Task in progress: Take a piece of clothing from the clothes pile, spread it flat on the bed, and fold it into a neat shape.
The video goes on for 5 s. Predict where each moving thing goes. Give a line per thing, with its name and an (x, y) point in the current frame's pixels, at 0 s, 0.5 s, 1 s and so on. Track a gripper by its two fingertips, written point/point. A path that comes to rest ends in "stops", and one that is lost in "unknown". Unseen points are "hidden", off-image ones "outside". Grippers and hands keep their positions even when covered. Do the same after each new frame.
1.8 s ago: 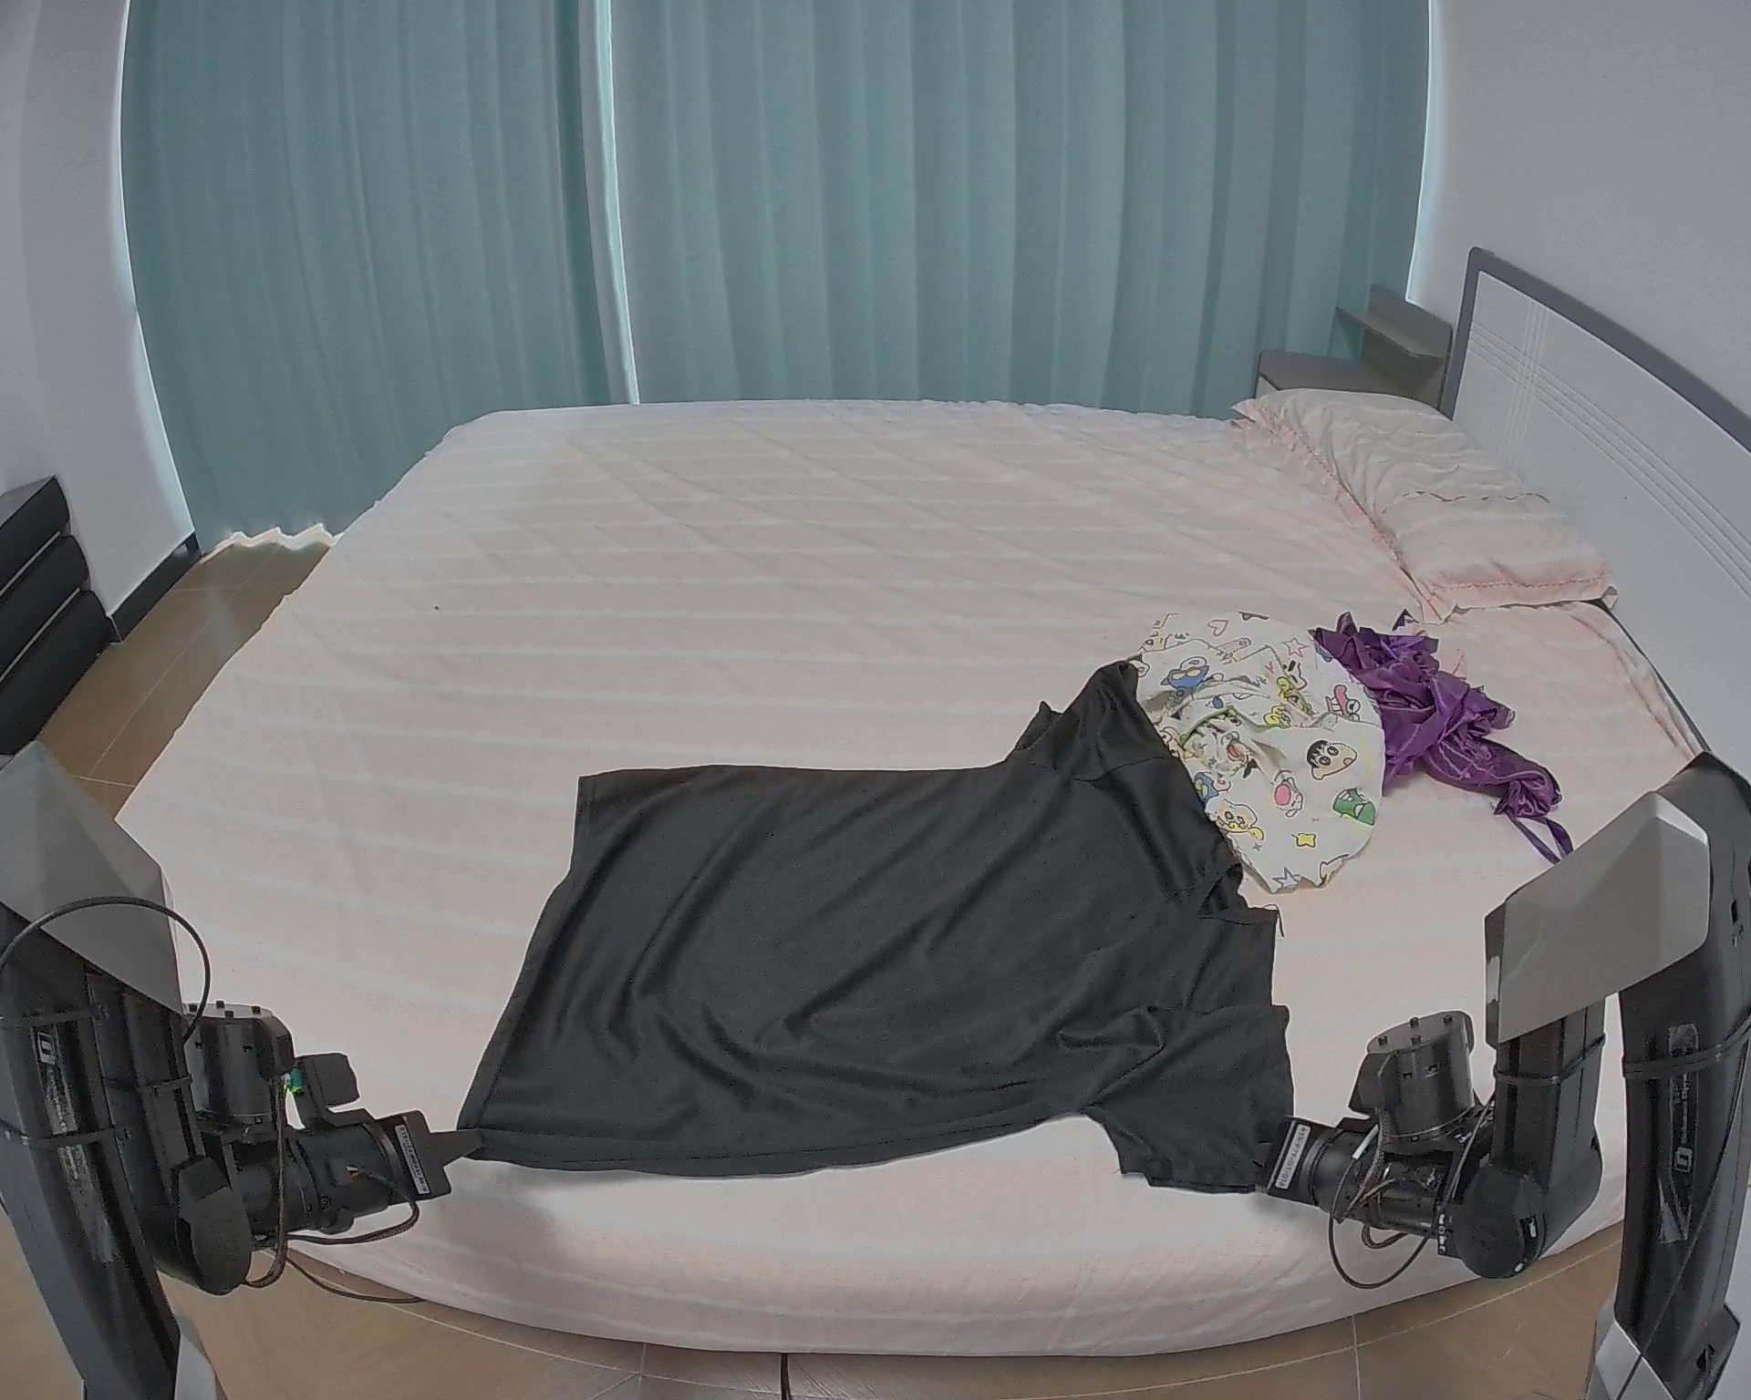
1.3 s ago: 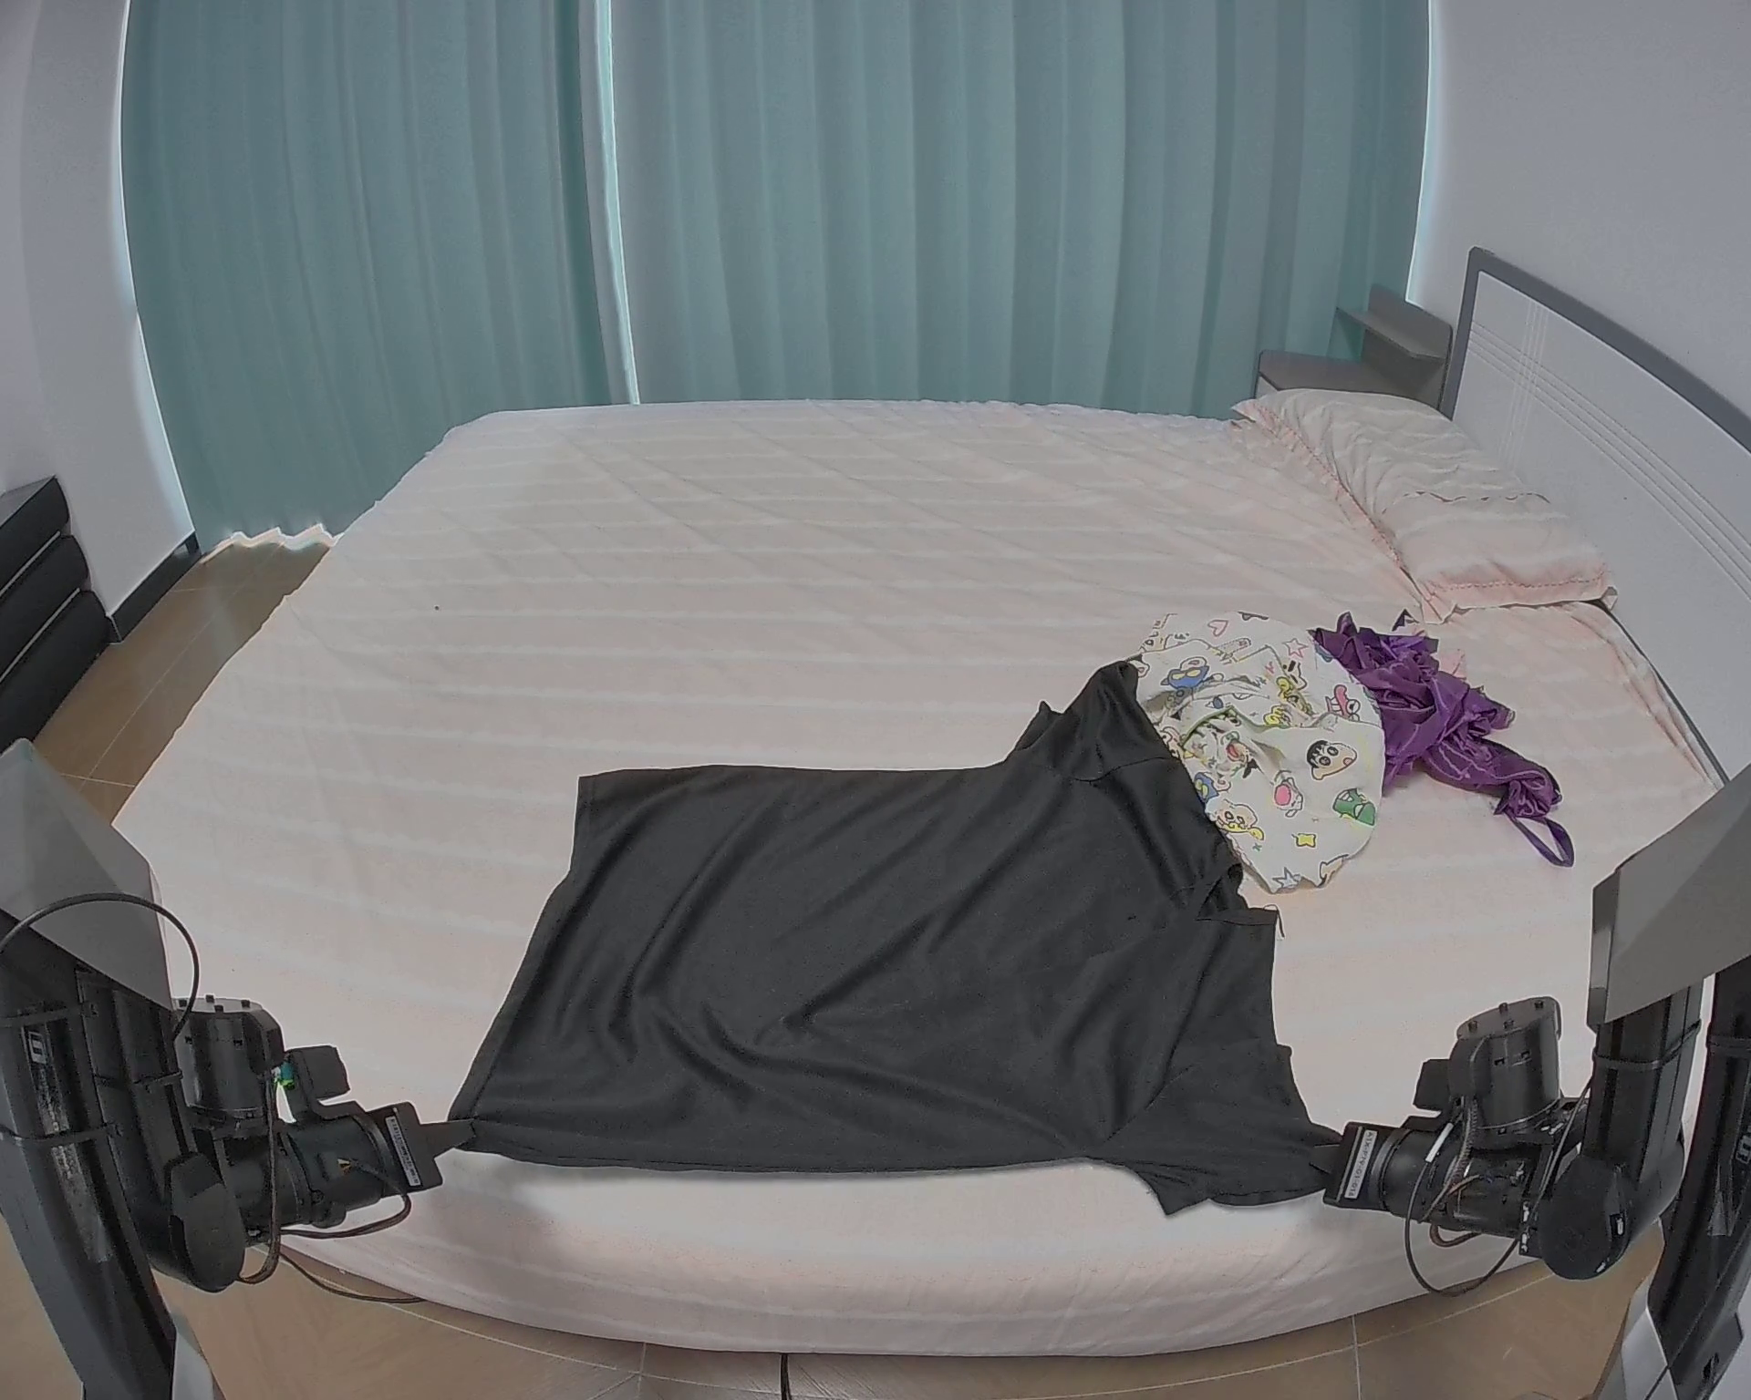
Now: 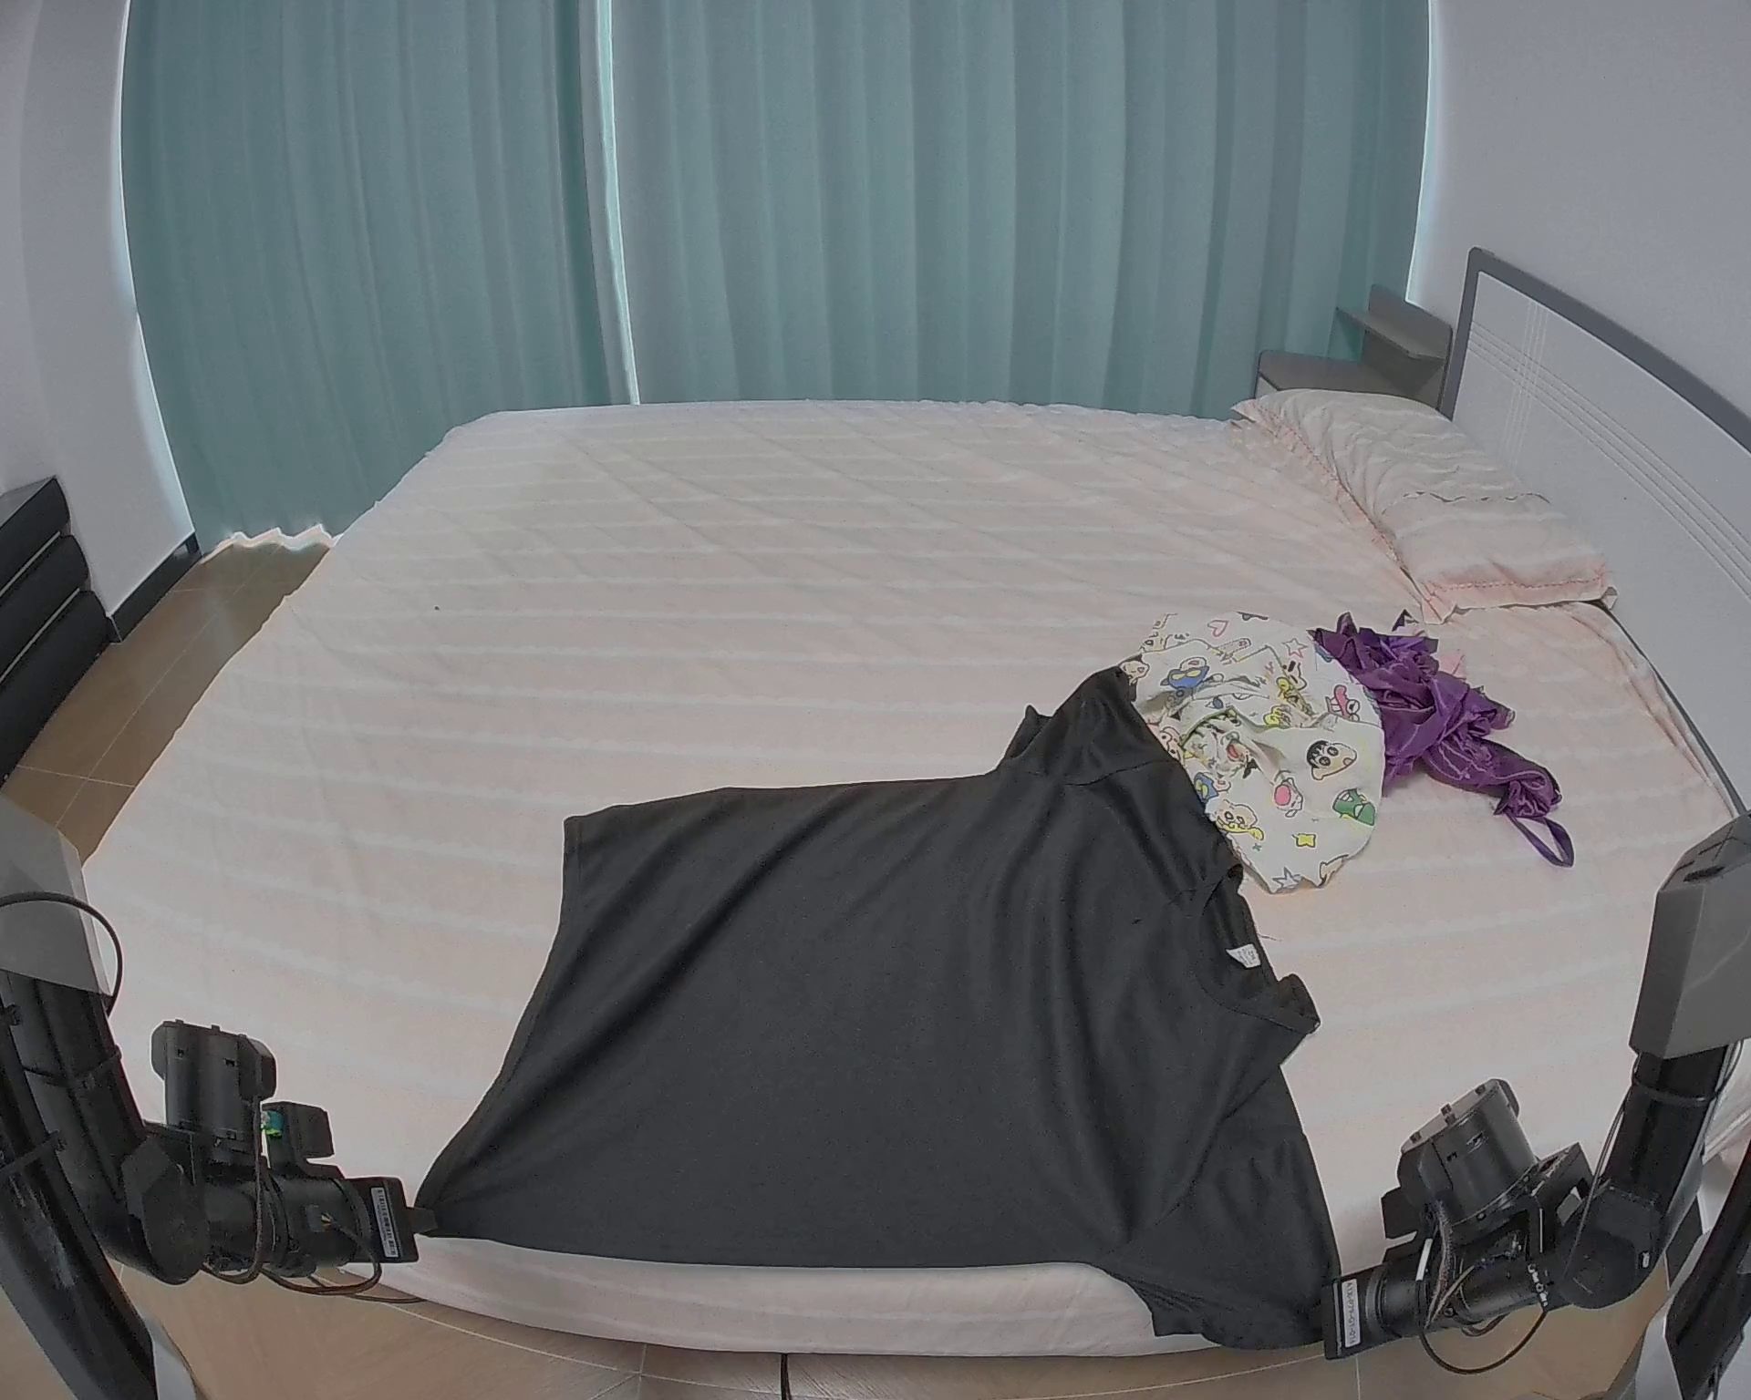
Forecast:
black T-shirt: (892, 1031) (884, 1050) (878, 1045) (896, 1004) (902, 986) (898, 987) (898, 983) (902, 979) stops
robot's left gripper: (424, 1219)/(429, 1219) (416, 1258)/(422, 1258) (401, 1243)/(407, 1242) (395, 1161)/(401, 1159) (407, 1169)/(412, 1167) (389, 1172)/(395, 1171) (386, 1142)/(391, 1141) (415, 1073)/(421, 1070) (442, 1037)/(447, 1034) (430, 1013)/(435, 1009) (412, 991)/(418, 988)
robot's right gripper: (1319, 1313)/(1326, 1311) (1319, 1340)/(1326, 1337) (1312, 1248)/(1319, 1246) (1318, 1025)/(1324, 1025) (1329, 960)/(1335, 961) (1368, 993)/(1374, 993) (1367, 972)/(1373, 971) (1318, 912)/(1324, 912) (1300, 885)/(1307, 886) stops

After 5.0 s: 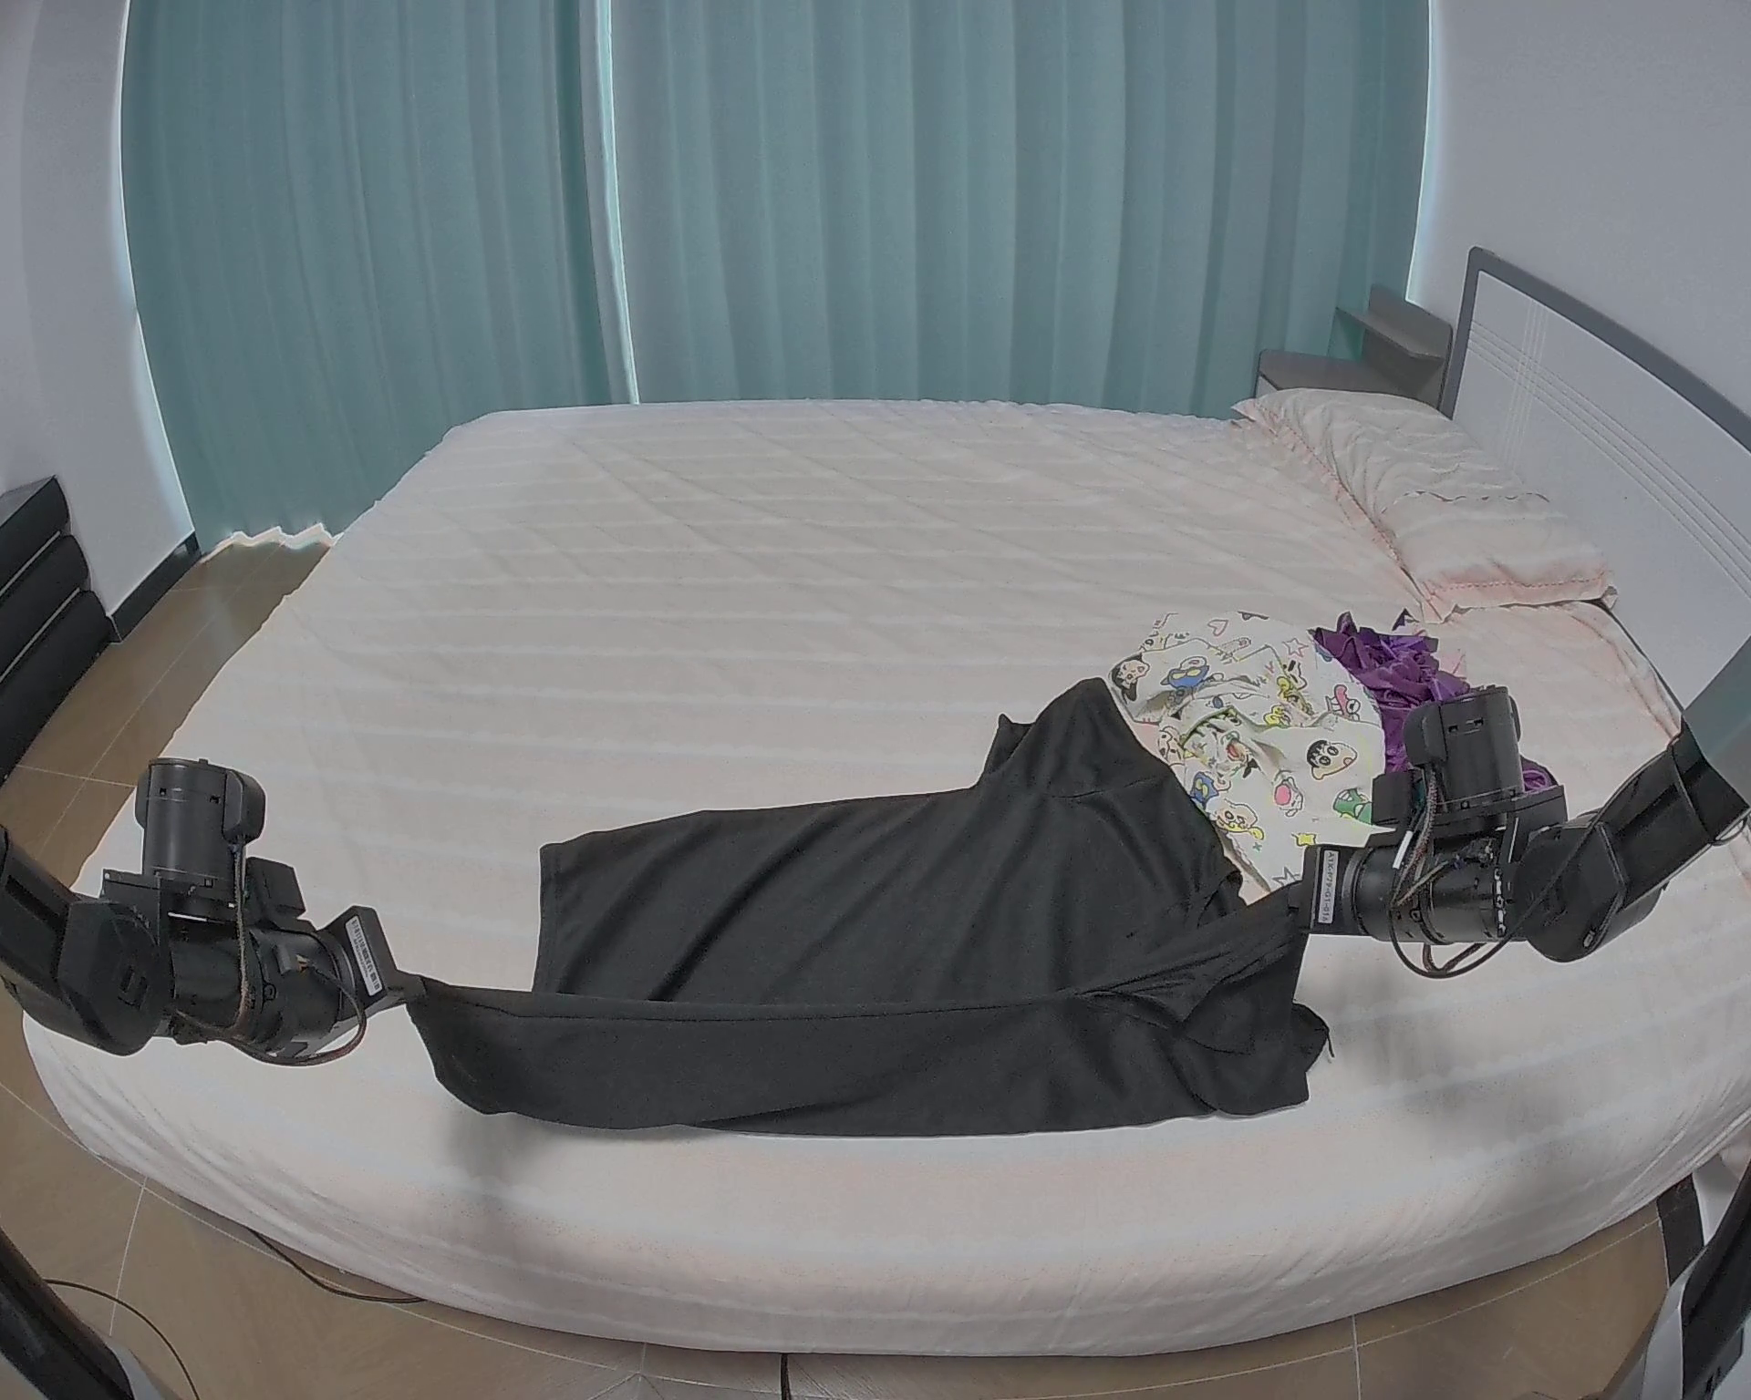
black T-shirt: (900, 965) (906, 962) (914, 954) (914, 949) (914, 949) (914, 949) (914, 961) (915, 1001) (916, 1043) stops
robot's left gripper: (412, 991)/(418, 988) (442, 990)/(447, 986) (476, 968)/(482, 965) (494, 938)/(499, 935) (529, 960)/(534, 956) (476, 987)/(562, 923) (458, 1028)/(529, 932) (463, 1066)/(519, 950) (456, 1111)/(528, 1027) (462, 1154)/(534, 1079) (464, 1160)/(536, 1085)
robot's right gripper: (1295, 894)/(1301, 894) (1290, 882)/(1296, 882) (1273, 856)/(1279, 857) (1255, 854)/(1261, 855) (1238, 873)/(1244, 874) (1213, 827)/(1299, 876) (1253, 851)/(1311, 954) (1234, 894)/(1290, 999) (1220, 968)/(1291, 1054) (1187, 991)/(1255, 1077) (1168, 972)/(1237, 1054)

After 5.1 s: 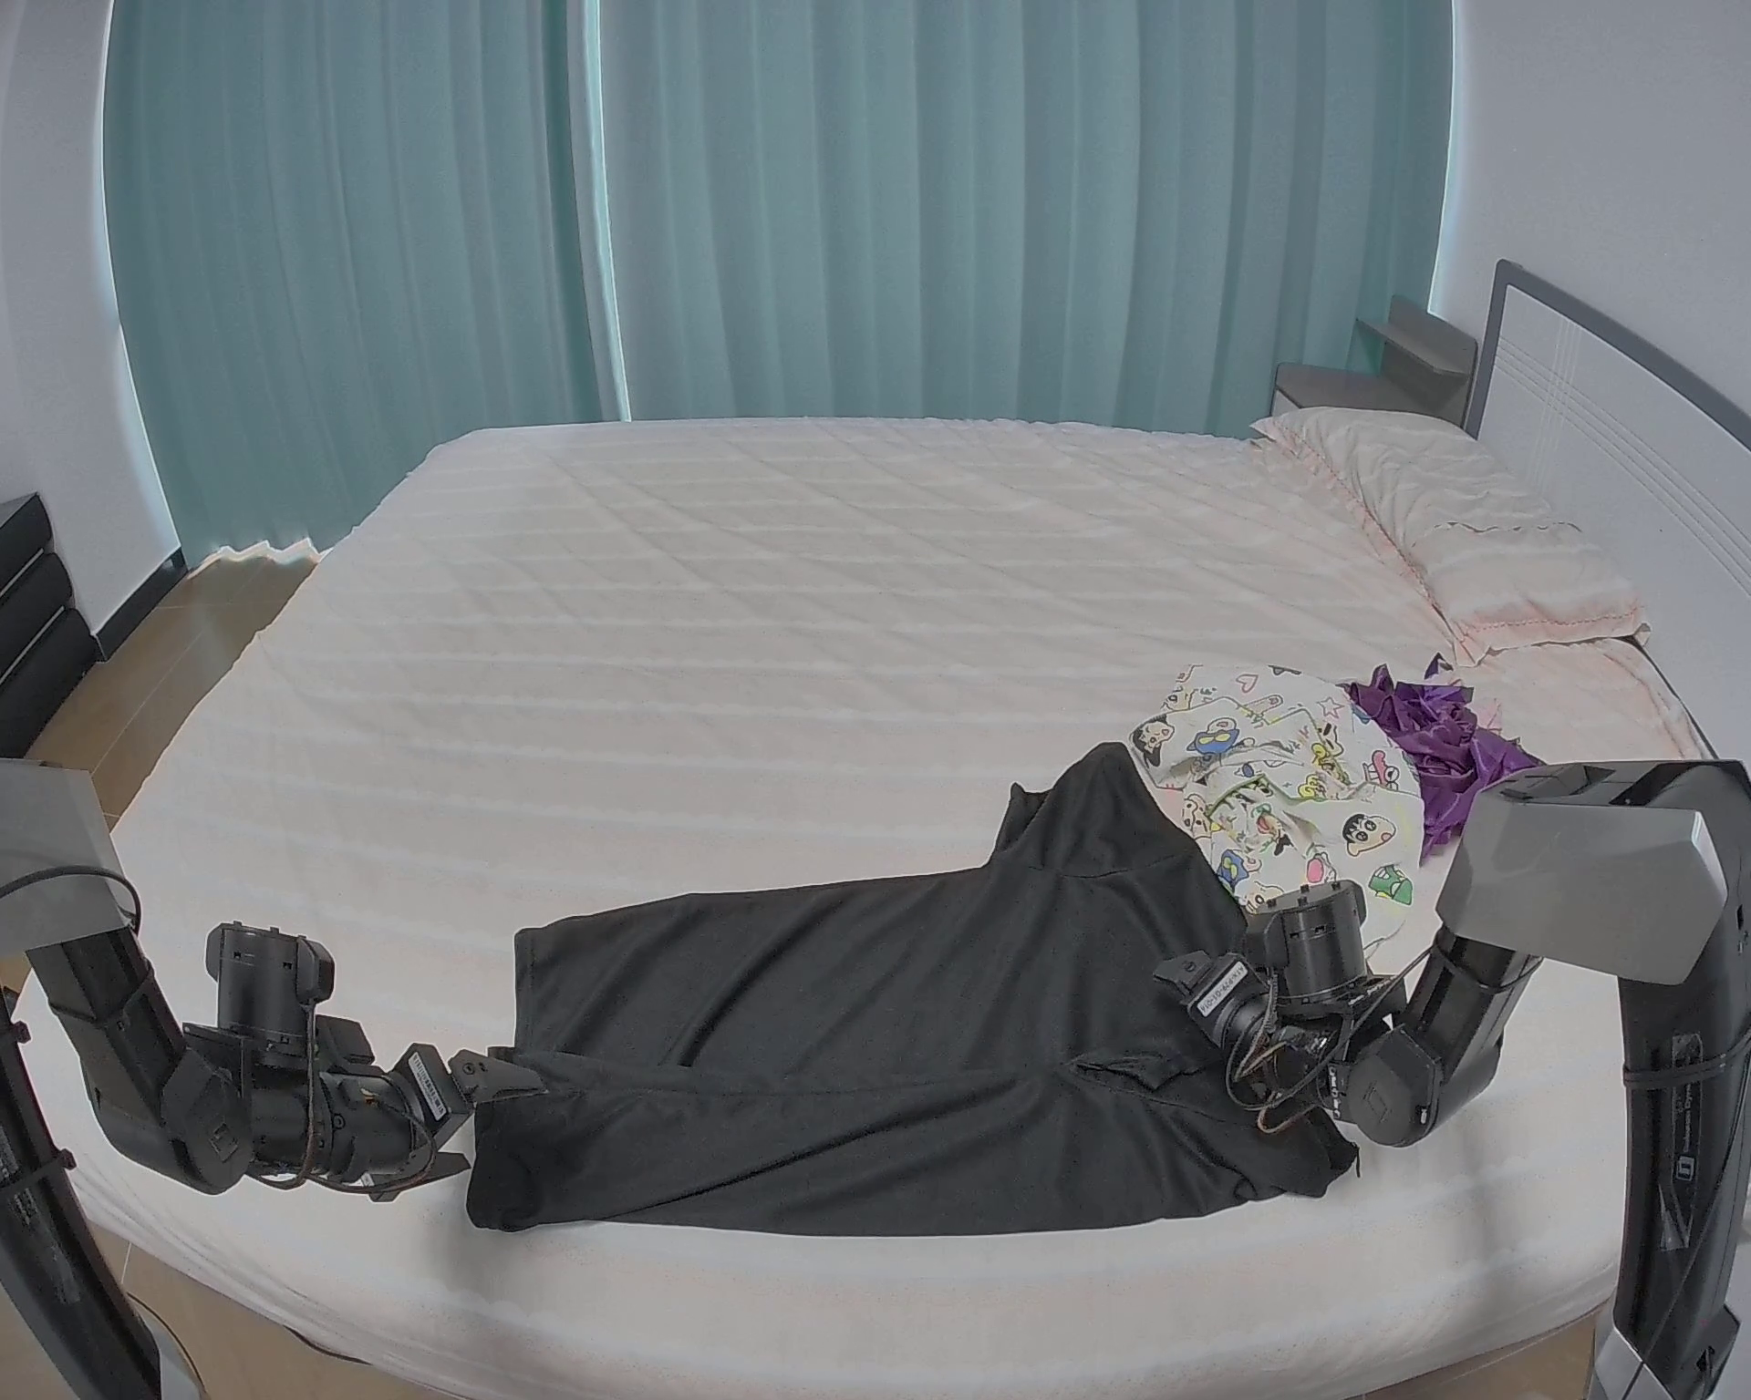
robot's right gripper: (1165, 970)/(1234, 1052) (1203, 1002)/(1214, 1016) (1226, 997)/(1230, 1002) (1230, 1003)/(1235, 1008) (1240, 1062)/(1245, 1066) (1244, 1119)/(1249, 1123) (1213, 1129)/(1310, 1186) (1241, 1056)/(1324, 1126) (1234, 1068)/(1328, 1084) (1245, 1141)/(1324, 1113) (1234, 1173)/(1307, 1145)

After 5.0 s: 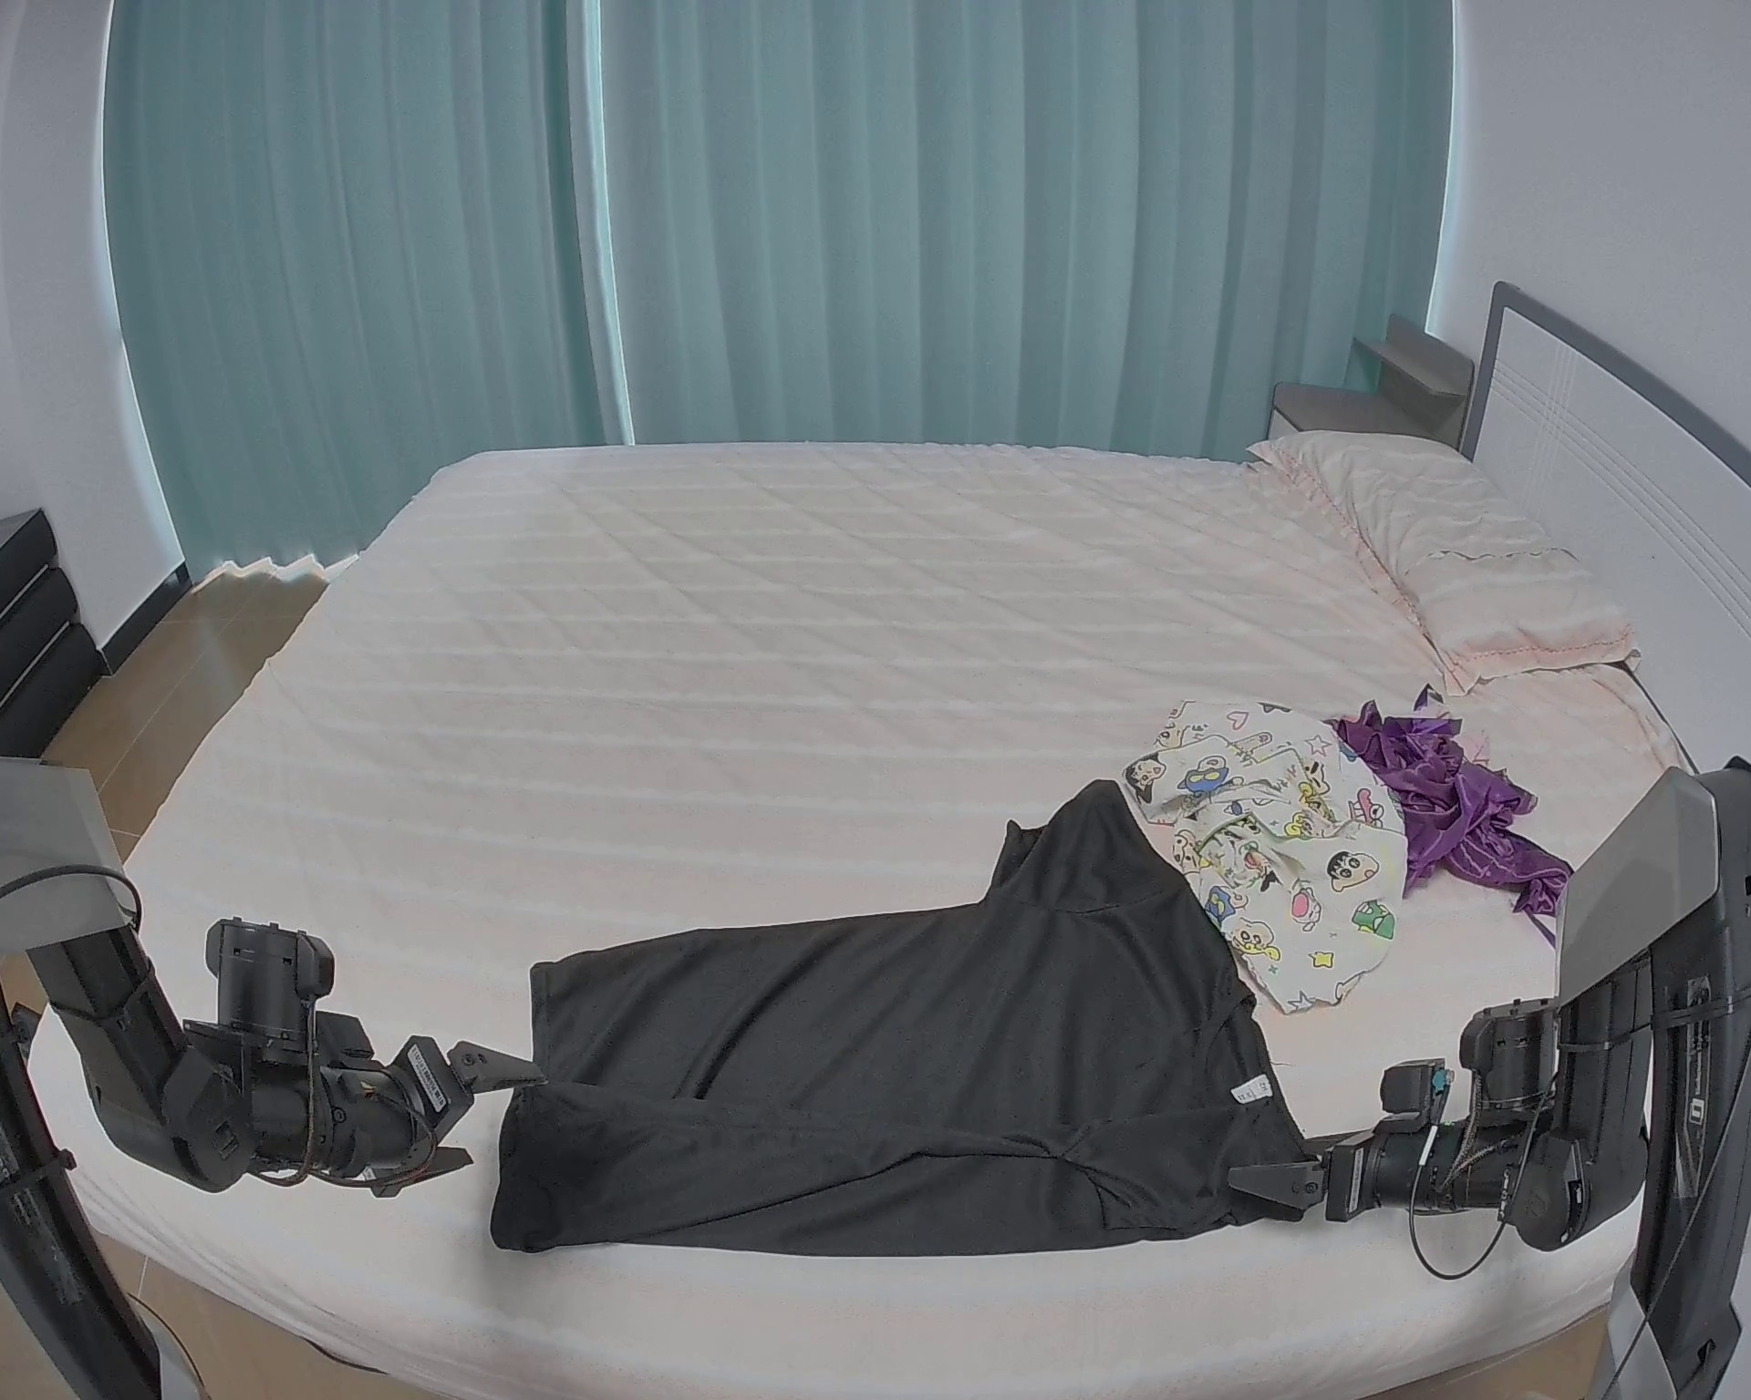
robot's right gripper: (1234, 1173)/(1307, 1145) (1228, 1190)/(1302, 1163) (1220, 1169)/(1294, 1143) (1229, 1143)/(1268, 1130) (1262, 1160)/(1266, 1159) (1288, 1196)/(1292, 1195) (1259, 1219)/(1325, 1198) (1228, 1146)/(1309, 1145) (1217, 1143)/(1297, 1142) (1247, 1145)/(1252, 1145) (1274, 1111)/(1278, 1111)

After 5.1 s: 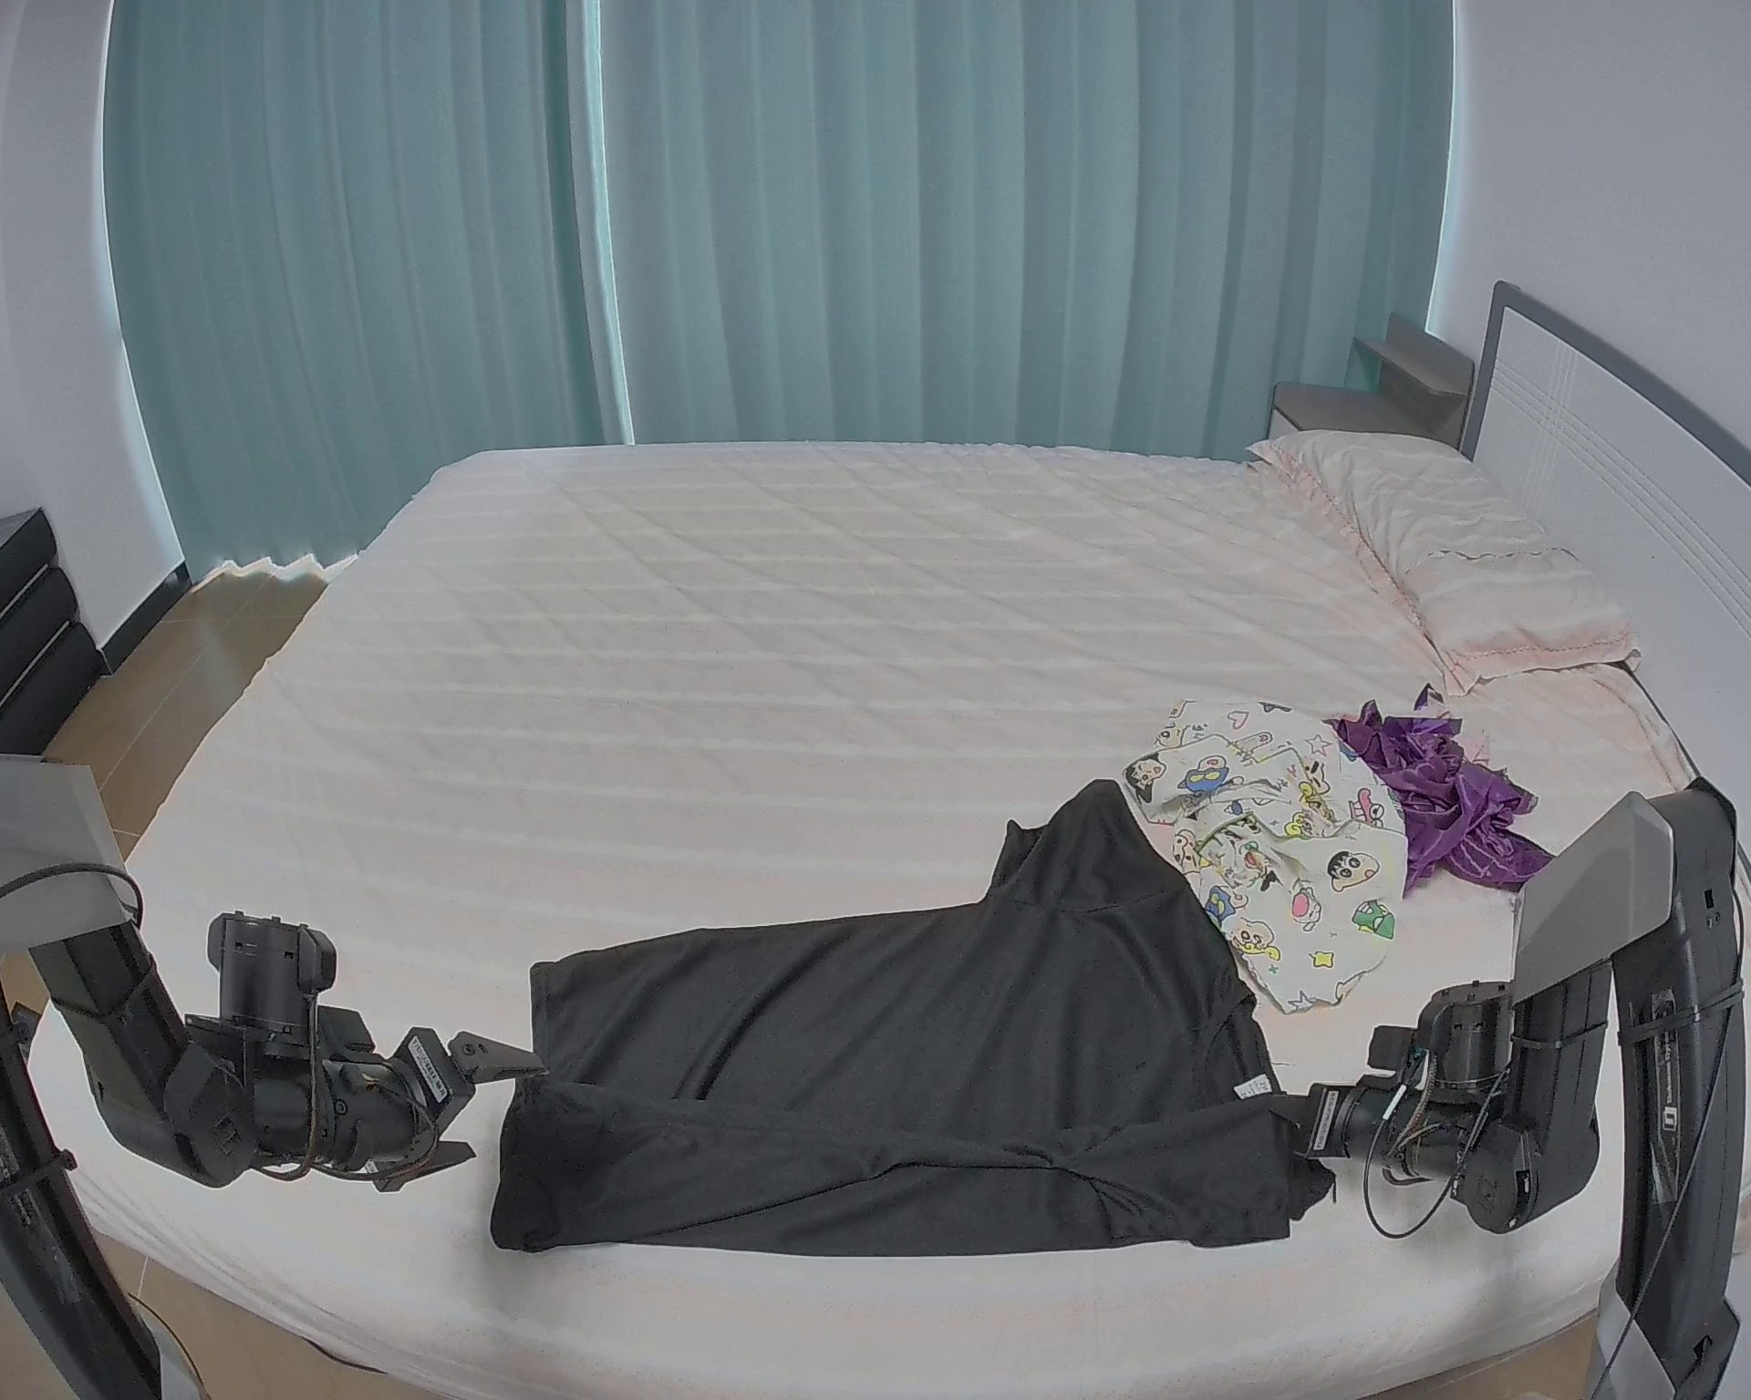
black T-shirt: (916, 1077) (916, 1075) (916, 1075) (915, 1066) (911, 1024) (908, 998) stops
robot's left gripper: (469, 1149)/(537, 1066) (469, 1149)/(537, 1066) (468, 1149)/(536, 1069) (468, 1153)/(537, 1072) (471, 1163)/(547, 1087) (484, 1124)/(582, 1078) (497, 1107)/(598, 1070) (492, 1104)/(600, 1086) (522, 1123)/(528, 1123) (496, 1149)/(503, 1148) (447, 1124)/(560, 1116)
robot's right gripper: (1278, 1100)/(1282, 1100) (1280, 1068)/(1285, 1068) (1243, 1068)/(1317, 1072) (1263, 1052)/(1344, 1073) (1231, 1087)/(1318, 1114) (1231, 1108)/(1320, 1133) (1230, 1116)/(1320, 1139) (1231, 1111)/(1321, 1134) (1231, 1109)/(1321, 1133) (1231, 1113)/(1321, 1136) (1233, 1096)/(1322, 1121)

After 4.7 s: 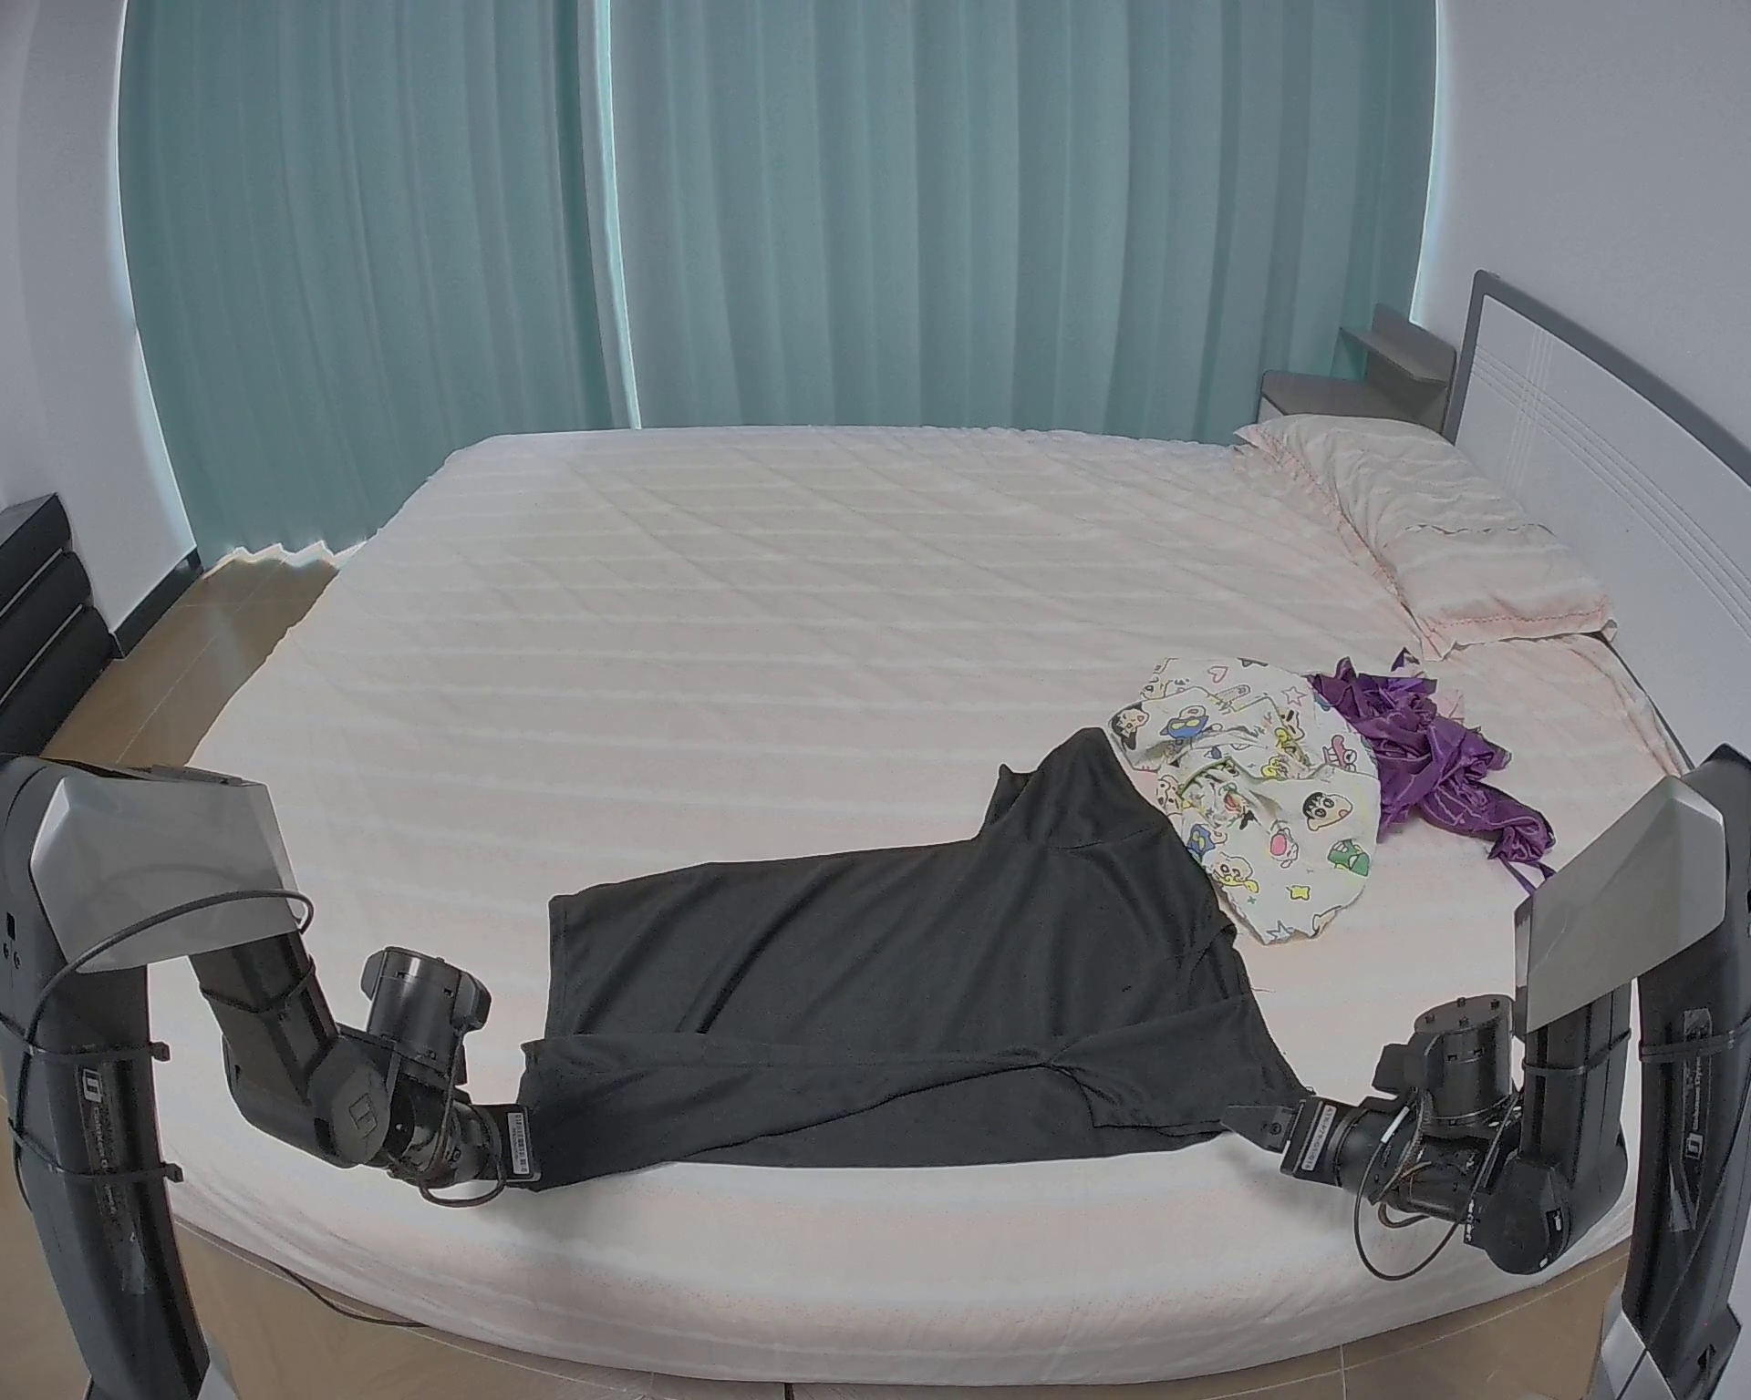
robot's left gripper: (483, 1152)/(520, 1152) (459, 1073)/(568, 1049) (504, 1054)/(610, 1030) (532, 1064)/(609, 1050) (565, 1034)/(570, 1032) (557, 1041)/(563, 1038) (539, 1035)/(545, 1032) (538, 1032)/(543, 1029) (531, 1032)/(537, 1030) (513, 1026)/(518, 1023) (498, 1010)/(503, 1006)
robot's right gripper: (1231, 1114)/(1321, 1137) (1230, 1060)/(1315, 1090) (1220, 1002)/(1302, 1033) (1209, 1000)/(1292, 1029) (1195, 988)/(1279, 1010) (1186, 983)/(1272, 994) (1180, 984)/(1266, 990) (1201, 1004)/(1246, 1003) (1228, 983)/(1232, 983) (1249, 935)/(1254, 935) (1250, 898)/(1255, 898)

